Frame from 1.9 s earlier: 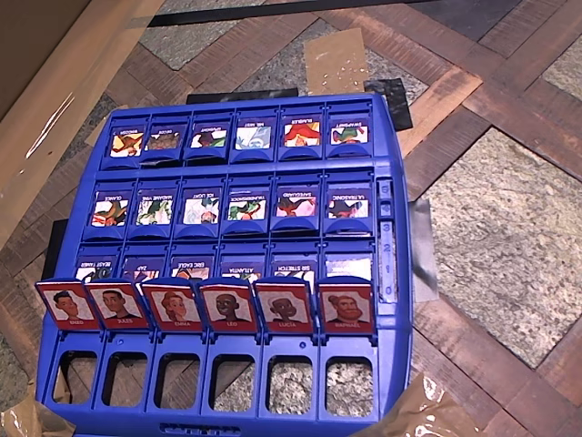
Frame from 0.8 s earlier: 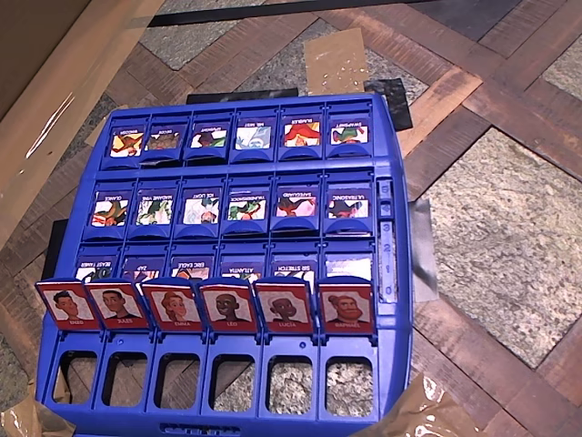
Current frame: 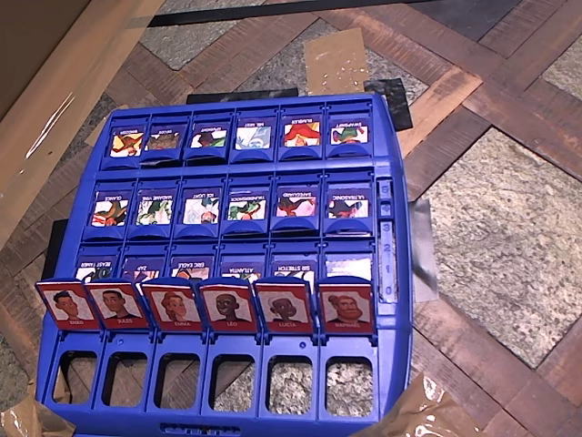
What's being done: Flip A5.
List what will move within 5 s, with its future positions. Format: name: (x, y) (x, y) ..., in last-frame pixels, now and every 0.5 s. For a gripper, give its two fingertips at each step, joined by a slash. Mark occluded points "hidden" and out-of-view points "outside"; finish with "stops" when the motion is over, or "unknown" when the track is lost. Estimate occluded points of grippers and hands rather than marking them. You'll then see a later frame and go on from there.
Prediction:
blue flap with Raphael card: (346, 307) (346, 307) (346, 307) (346, 307) (346, 307) (346, 307) (346, 307) (347, 308) (348, 324) (349, 378) (349, 378)
red robot gripper: outside outside outside outside (147, 214)/(165, 215) (276, 190)/(294, 194) (318, 209)/(336, 212) (332, 250)/(350, 254) (339, 286)/(357, 289) (340, 286)/(359, 290) (322, 239)/(340, 242)

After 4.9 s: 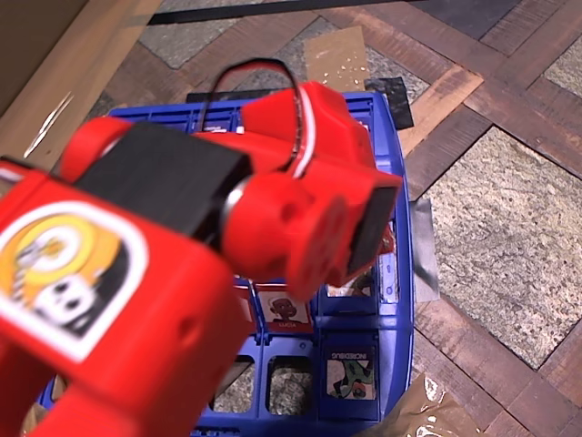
red robot gripper: (334, 249)/(352, 252) (275, 198)/(293, 202) outside outside outside outside outside outside outside outside outside

